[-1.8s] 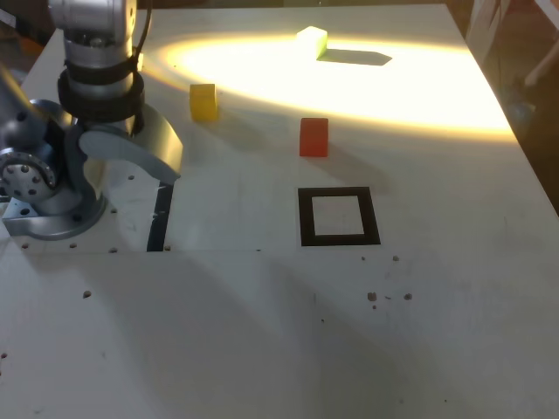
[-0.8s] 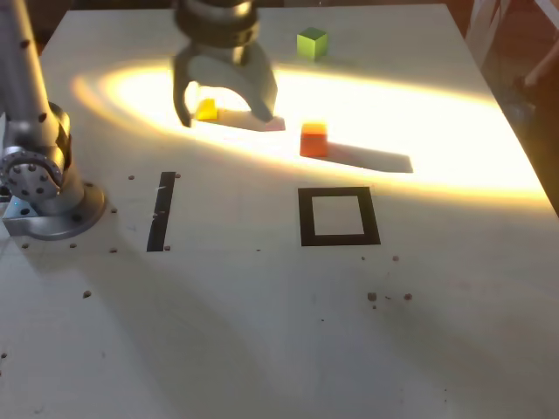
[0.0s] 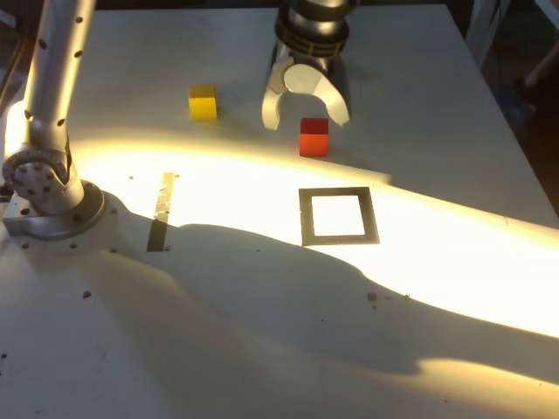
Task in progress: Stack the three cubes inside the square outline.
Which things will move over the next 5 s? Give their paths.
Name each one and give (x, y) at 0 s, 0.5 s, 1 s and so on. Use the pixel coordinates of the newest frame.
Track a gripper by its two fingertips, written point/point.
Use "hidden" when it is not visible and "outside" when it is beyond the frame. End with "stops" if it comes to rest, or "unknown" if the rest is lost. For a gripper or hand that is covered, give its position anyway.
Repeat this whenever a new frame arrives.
red cube: (314, 137) (311, 136) (309, 135) (314, 165) (324, 201) (331, 207) stops
gripper: (335, 133)/(278, 119) (325, 154)/(288, 145) (316, 144)/(296, 140) (324, 178)/(301, 174) (336, 213)/(313, 209) (377, 229)/(312, 214) (371, 178)/(296, 164) (309, 114)/(233, 103) (231, 93)/(162, 79) (234, 107)/(174, 95) (216, 112)/(170, 103)

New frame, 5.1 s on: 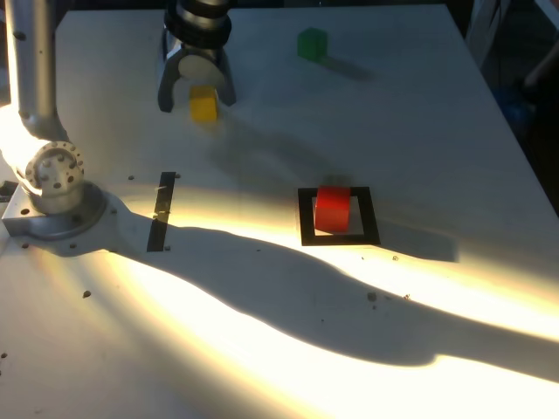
yellow cube: (204, 102) (204, 102) (206, 106) (253, 122) (300, 142) (321, 161) (330, 175) (334, 180) stops
gripper: (213, 111)/(172, 103) (208, 114)/(182, 109) (206, 114)/(187, 110) (255, 116)/(232, 113) (314, 159)/(288, 154) (328, 184)/(304, 177) (341, 197)/(316, 189) (373, 209)/(312, 186) (383, 182)/(306, 154) (373, 59)/(302, 41) (338, 4)/outside

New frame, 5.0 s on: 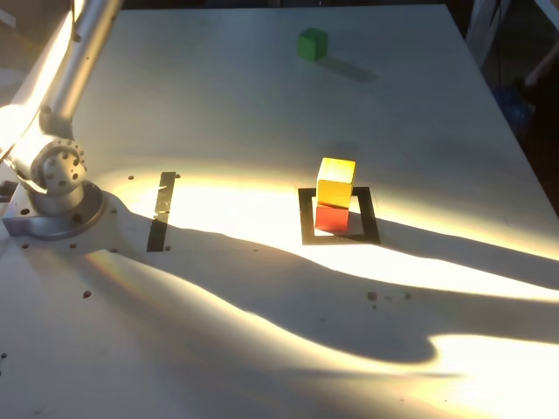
green cube: (312, 44) (312, 44) (312, 44) (313, 44) (314, 44) (317, 37) (329, 35) (318, 89) (313, 137) (327, 146) (332, 149)
gripper: (331, 3)/outside (319, 22)/(269, 14) (339, 48)/(294, 29) (322, 58)/(294, 46) (323, 57)/(303, 50) (324, 46)/(310, 43) (337, 54)/(320, 48) (308, 98)/(285, 93) (324, 157)/(299, 153) (340, 164)/(317, 160) (341, 171)/(318, 166)

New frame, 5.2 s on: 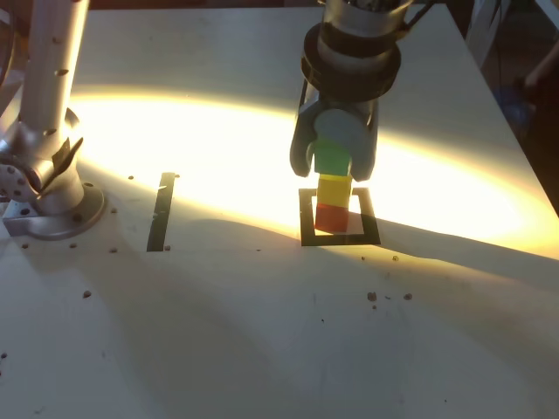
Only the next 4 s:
gripper: (340, 169)/(317, 164) (341, 171)/(318, 167) (338, 158)/(316, 154) (347, 164)/(324, 160) (371, 176)/(324, 167) (398, 182)/(320, 165) (342, 114)/(255, 100) (244, 140)/(163, 122) (215, 168)/(137, 156)

